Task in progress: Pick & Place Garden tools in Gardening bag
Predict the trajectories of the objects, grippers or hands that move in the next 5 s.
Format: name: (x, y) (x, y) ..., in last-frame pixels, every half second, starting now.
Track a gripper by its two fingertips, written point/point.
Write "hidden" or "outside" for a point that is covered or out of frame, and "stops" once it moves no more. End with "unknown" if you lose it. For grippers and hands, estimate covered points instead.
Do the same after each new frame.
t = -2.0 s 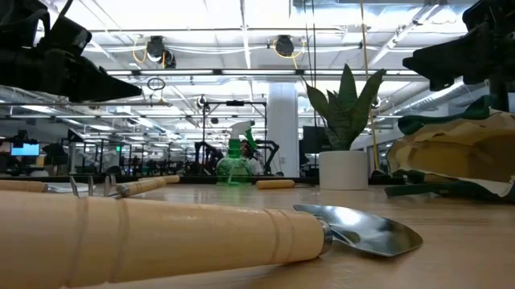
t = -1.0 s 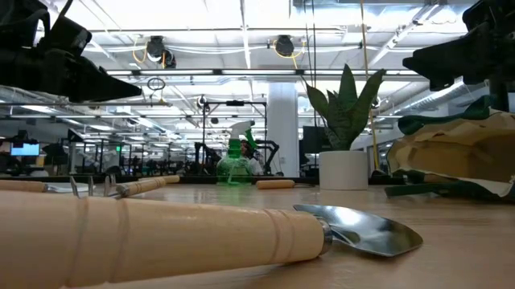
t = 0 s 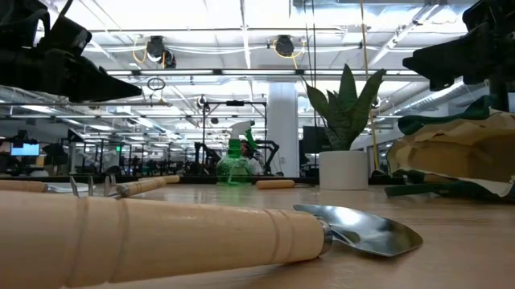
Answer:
robot's left gripper: (142, 91)/(139, 90) (143, 91)/(140, 90) (143, 91)/(140, 92) (142, 93)/(141, 92) (141, 95)/(142, 95) (140, 101)/(141, 101) (138, 111)/(138, 111) (141, 96)/(142, 94) (141, 97)/(142, 93) (142, 97)/(142, 90) (142, 95)/(141, 88)

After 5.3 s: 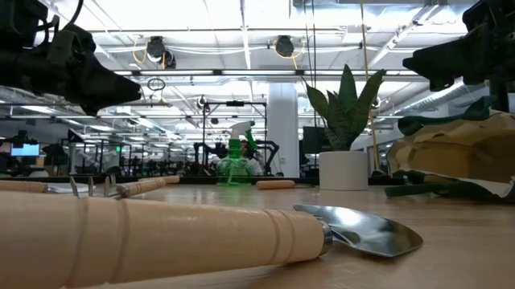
robot's left gripper: (142, 94)/(140, 87) (141, 93)/(137, 83) (141, 92)/(138, 84) (141, 91)/(137, 81) (141, 92)/(137, 81) (143, 85)/(141, 73) (152, 47)/(148, 37) (167, 34)/(164, 24) (170, 34)/(168, 24) stops
robot's right gripper: (417, 73)/(407, 78) (417, 73)/(407, 78) (417, 73)/(407, 78) (416, 63)/(406, 69) (413, 31)/(402, 44) (390, 28)/(381, 40) (363, 30)/(358, 46) (375, 48)/(370, 65) (376, 27)/(368, 44) (401, 80)/(393, 92) (424, 113)/(419, 117)

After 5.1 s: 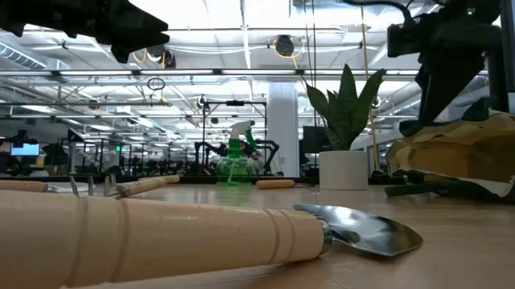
beige and green gardening bag: (461, 154) (464, 158) (472, 160) (476, 161) (461, 160) (425, 157) (383, 152) (331, 142) (289, 132) (270, 129) (265, 129)
robot's left gripper: (170, 36)/(168, 26) (170, 39)/(168, 29) (170, 39)/(168, 29) (170, 39)/(168, 29) (170, 39)/(168, 29) (170, 39)/(168, 29) (170, 39)/(168, 29) (170, 39)/(168, 29) (170, 40)/(168, 30) (187, 71)/(187, 60) (203, 76)/(203, 66)
robot's right gripper: (429, 119)/(426, 122) (435, 144)/(431, 138) (434, 156)/(432, 149) (459, 153)/(459, 152) (436, 134)/(436, 134) (369, 125)/(369, 125) (318, 106)/(318, 106) (287, 88)/(287, 88) (261, 62)/(261, 62) (252, 52)/(252, 52) (252, 52)/(252, 52)

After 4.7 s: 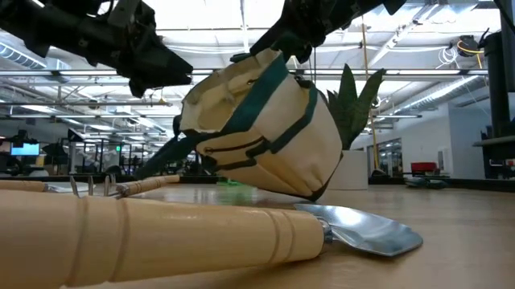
beige and green gardening bag: (265, 129) (265, 129) (265, 129) (261, 128) (253, 123) (256, 115) (266, 109) (278, 123) (290, 127) (302, 130) (314, 134)
robot's left gripper: (194, 80)/(194, 70) (204, 68)/(203, 57) (208, 86)/(208, 78) (209, 93)/(210, 87) (210, 88)/(210, 88) (225, 65)/(226, 65) (226, 62)/(226, 61) (225, 65)/(226, 64) (223, 72)/(224, 68) stops
robot's right gripper: (252, 52)/(252, 52) (252, 52)/(252, 52) (252, 52)/(252, 52) (249, 47)/(249, 47) (249, 47)/(249, 47) (252, 53)/(252, 53) (278, 32)/(278, 32) (291, 65)/(291, 65) (292, 77)/(292, 77) (296, 74)/(296, 78) (302, 60)/(299, 66)

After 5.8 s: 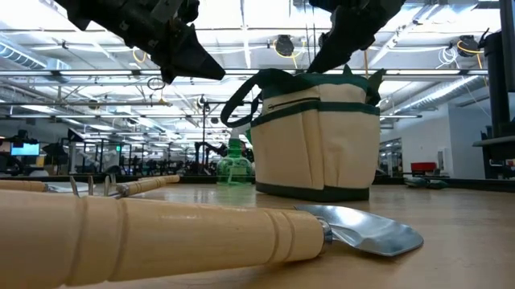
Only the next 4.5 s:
robot's left gripper: (224, 75)/(225, 74) (229, 71)/(232, 63) stops
robot's right gripper: (312, 69)/(308, 76) (348, 51)/(344, 62) (389, 81)/(393, 85) (413, 120)/(419, 118) (429, 139)/(438, 135) (430, 151)/(442, 146) (427, 165)/(440, 161) (430, 179)/(444, 175) (445, 188)/(453, 185) (444, 187)/(448, 186)

